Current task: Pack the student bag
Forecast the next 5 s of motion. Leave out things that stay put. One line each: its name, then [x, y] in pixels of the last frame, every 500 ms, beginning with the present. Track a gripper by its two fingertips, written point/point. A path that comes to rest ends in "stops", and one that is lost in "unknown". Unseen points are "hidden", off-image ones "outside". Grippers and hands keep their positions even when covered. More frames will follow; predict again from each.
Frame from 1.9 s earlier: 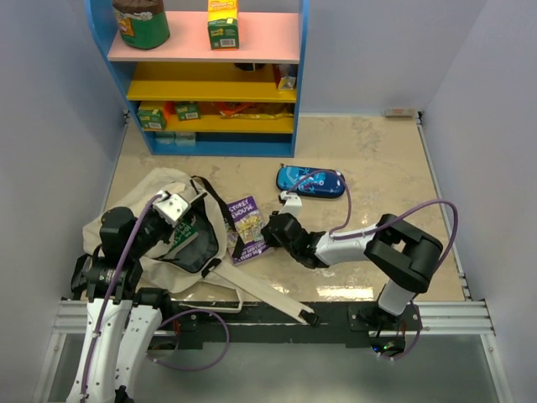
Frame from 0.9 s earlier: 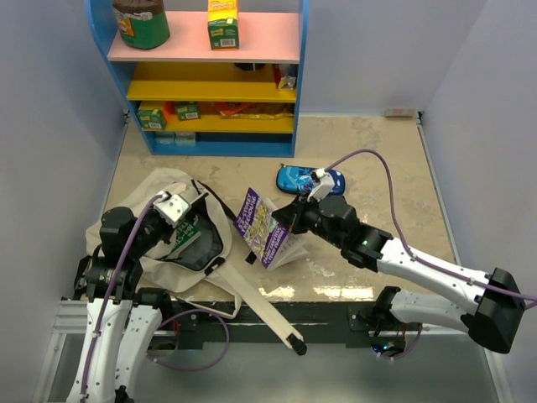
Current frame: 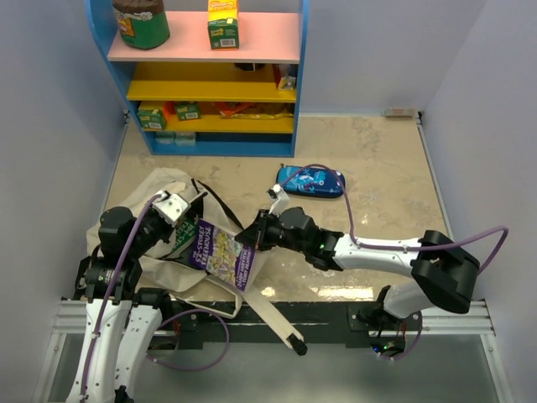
purple paperback book: [223, 254] [235, 261] [235, 261] [234, 269] [234, 271] [223, 260] [201, 245] [192, 247] [187, 238] [183, 229] [183, 229]
robot's right gripper: [236, 237]/[236, 237] [247, 257]/[270, 252] [243, 253]/[262, 245] [238, 264]/[247, 255] [245, 264]/[246, 264] [235, 240]/[236, 239] [207, 232]/[209, 232] [196, 234]/[199, 234] [177, 211]/[194, 213] [203, 210]/[214, 206] [216, 248]/[216, 248]

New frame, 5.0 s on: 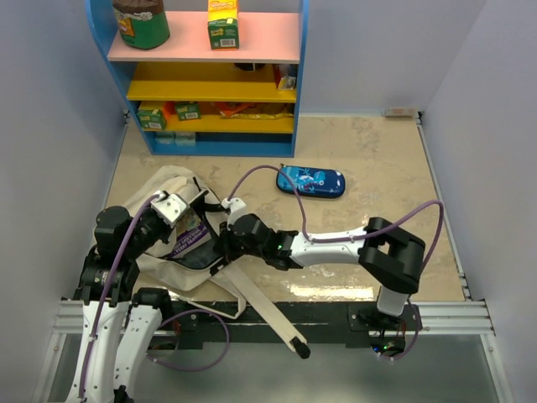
blue pencil case: [310, 181] [310, 181] [310, 181] [310, 181] [310, 181] [309, 183] [302, 188] [289, 198] [288, 198] [280, 201] [276, 201]
robot's right gripper: [215, 247]/[215, 247] [189, 234]/[189, 234] [192, 234]/[192, 234] [193, 229]/[218, 218] [300, 140]/[328, 147] [322, 155]/[346, 164] [311, 175]/[332, 185] [290, 192]/[311, 199] [289, 174]/[312, 178] [275, 196]/[298, 197] [270, 201]/[295, 200]

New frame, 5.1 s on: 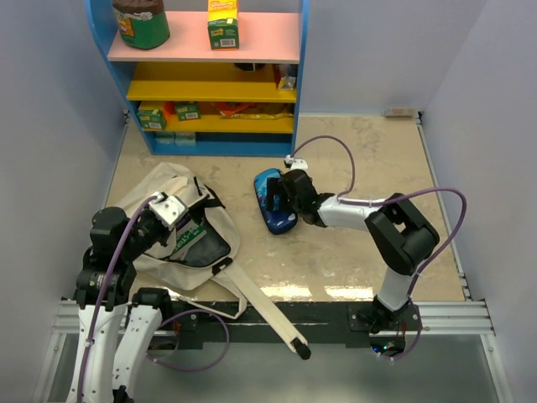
blue pencil case: [275, 201] [270, 204] [254, 208] [213, 234] [193, 235] [190, 231] [198, 231] [190, 229] [184, 227] [185, 228] hidden
robot's left gripper: [182, 209]/[183, 209] [182, 209]/[183, 209] [182, 209]/[183, 210] [186, 208]/[187, 208] [188, 212]/[189, 212] [189, 213]/[190, 214] [191, 214]/[192, 214] [191, 214]/[192, 214] [191, 214]/[191, 215] [193, 213]/[197, 218] [193, 213]/[196, 217]
robot's right gripper: [267, 202]/[292, 200] [269, 207]/[279, 207] [257, 211]/[261, 210] [215, 257]/[219, 255] [187, 236]/[191, 235] [190, 223]/[212, 214] [222, 231]/[238, 223] [219, 238]/[222, 236] [210, 238]/[222, 231] [221, 238]/[239, 228] [234, 228]/[238, 226]

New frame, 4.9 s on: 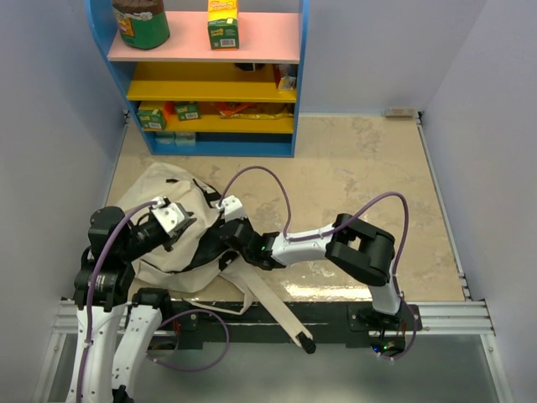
beige backpack: [171, 227] [186, 227] [196, 227] stops
robot's left gripper: [193, 213]/[196, 217] [191, 213]/[193, 216] [184, 219]/[192, 250] [195, 234]/[195, 266] [194, 223]/[199, 253] [195, 224]/[200, 254] [195, 225]/[200, 254] [196, 229]/[199, 258] [204, 247]/[202, 267] [213, 255]/[206, 280] [213, 267]/[210, 274]
robot's right gripper: [232, 229]/[238, 226] [250, 219]/[251, 218] [265, 205]/[281, 202] [250, 249]/[261, 230] [233, 283]/[236, 262] [221, 274]/[223, 257] [216, 267]/[216, 267] [221, 271]/[221, 271] [225, 271]/[225, 271] [231, 264]/[231, 264] [232, 263]/[232, 263]

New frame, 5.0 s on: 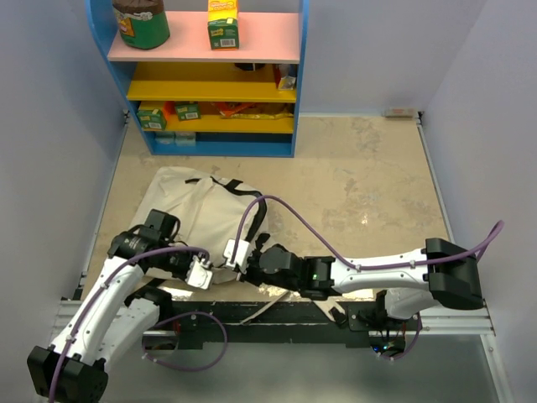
beige backpack: [197, 226] [195, 225] [194, 224] [194, 225] [194, 225] [194, 225] [201, 229] [211, 236] [213, 238] stops
robot's left gripper: [213, 267]/[210, 274] [209, 268]/[209, 268] [206, 264]/[204, 269] [222, 220]/[224, 245] [249, 226]/[254, 258] [239, 219]/[250, 246] [248, 241]/[248, 242] [250, 276]/[250, 276] [248, 283]/[246, 286] [268, 246]/[271, 267] [269, 217]/[284, 243]
robot's right gripper: [232, 263]/[232, 263] [248, 232]/[248, 232] [263, 209]/[263, 209] [258, 212]/[258, 212] [259, 213]/[259, 213] [259, 213]/[259, 213] [264, 211]/[264, 211] [270, 200]/[270, 200] [270, 208]/[270, 208] [280, 210]/[280, 210] [280, 211]/[280, 211]

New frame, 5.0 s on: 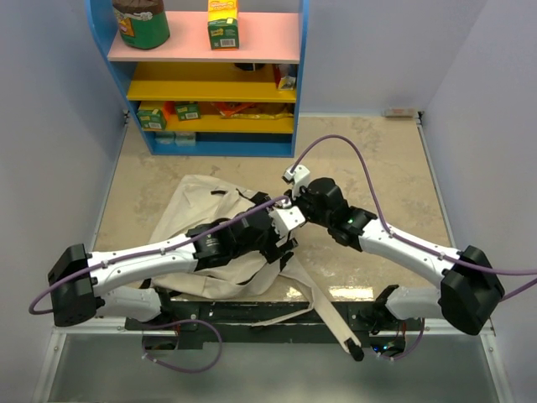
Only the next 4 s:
beige backpack: [217, 239] [216, 239] [217, 240] [217, 241] [223, 245] [225, 249] [227, 255] [232, 259] [236, 264]
robot's left gripper: [270, 217]/[286, 243] [274, 228]/[285, 258] [273, 221]/[292, 246] [280, 233]/[281, 234] [286, 257]/[286, 258] [276, 271]/[276, 272] [268, 303]/[267, 303] [287, 280]/[274, 303] [302, 169]/[305, 208]
robot's right gripper: [280, 211]/[280, 211] [280, 211]/[280, 211] [281, 208]/[281, 208] [281, 209]/[281, 209] [287, 218]/[287, 218] [283, 225]/[283, 225] [295, 183]/[295, 183] [292, 193]/[300, 190] [299, 188]/[322, 186]

